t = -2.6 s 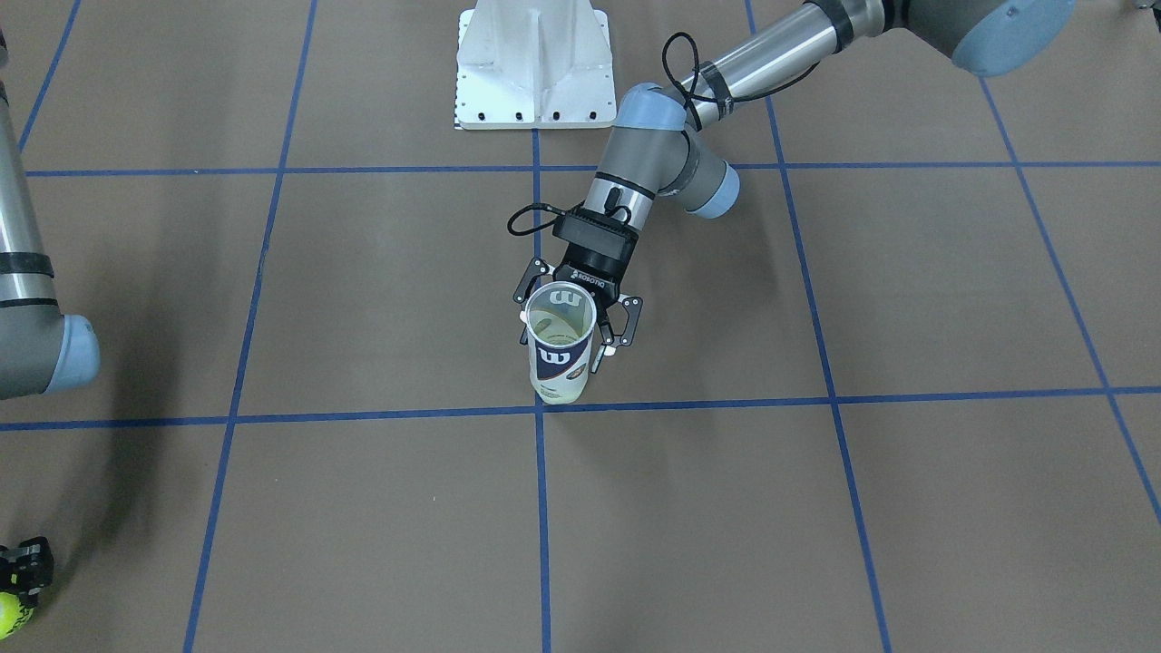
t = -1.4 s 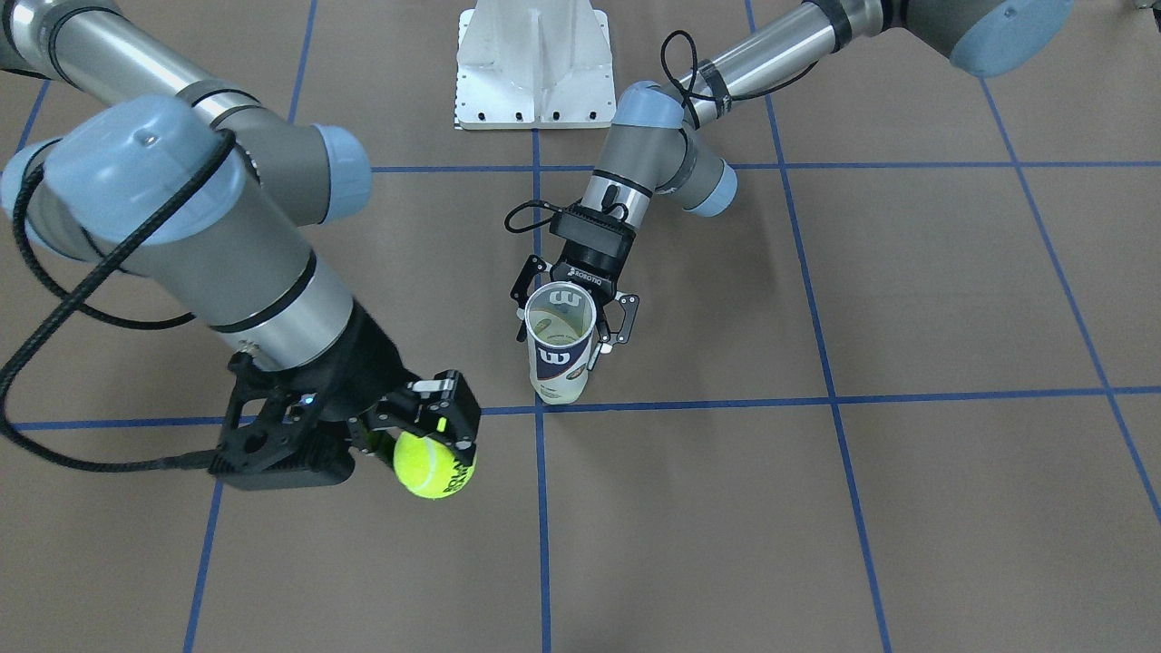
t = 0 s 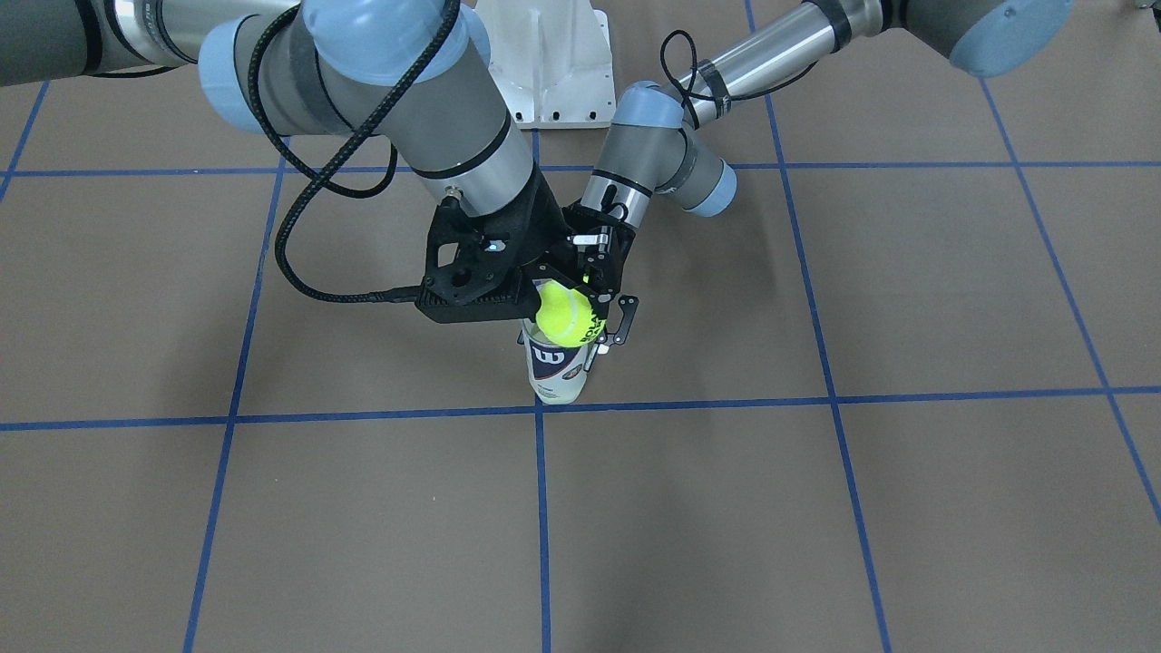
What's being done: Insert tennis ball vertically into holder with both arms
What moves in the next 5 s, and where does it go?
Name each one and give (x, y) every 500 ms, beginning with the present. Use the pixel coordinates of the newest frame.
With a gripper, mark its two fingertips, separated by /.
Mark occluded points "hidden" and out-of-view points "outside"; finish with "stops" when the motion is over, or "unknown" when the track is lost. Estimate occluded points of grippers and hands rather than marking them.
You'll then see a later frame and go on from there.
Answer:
yellow tennis ball: (568, 316) (562, 316) (556, 316) (555, 323) (558, 337) stops
robot's left gripper: (583, 368)/(524, 343) (584, 369)/(525, 344) (584, 369)/(525, 344) (585, 369)/(526, 344) (589, 368)/(526, 342) (595, 365)/(533, 338) (625, 337)/(566, 310) (655, 272)/(600, 241) (759, 273)/(697, 247) (930, 286)/(857, 263) (1134, 300)/(1056, 279)
robot's right gripper: (602, 315)/(543, 319) (596, 296)/(538, 298) (598, 295)/(539, 297) (606, 290)/(525, 293) (602, 280)/(521, 285) (597, 273)/(515, 279) (578, 275)/(493, 279) (520, 292)/(430, 298) (366, 318)/(279, 328) (200, 344)/(112, 359) (28, 370)/outside

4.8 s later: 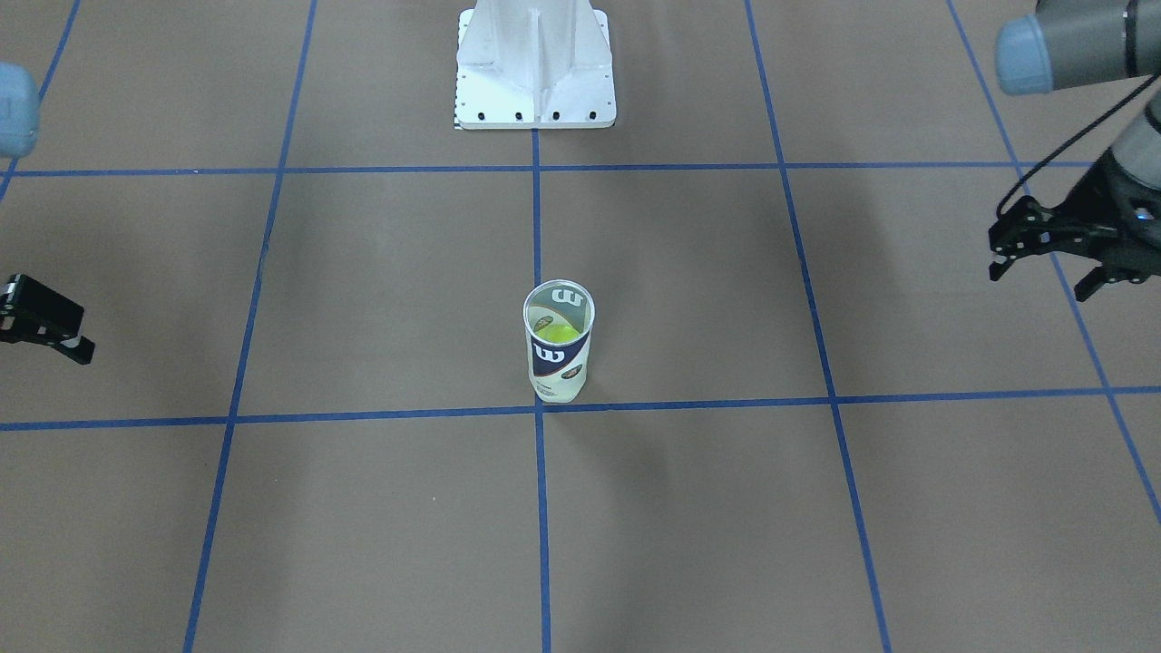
robot's left gripper: (1072, 296)/(993, 276) outside/(1132, 289) outside outside outside outside outside outside outside outside outside
robot's right gripper: (92, 359)/(2, 375) outside outside outside outside outside outside outside stops

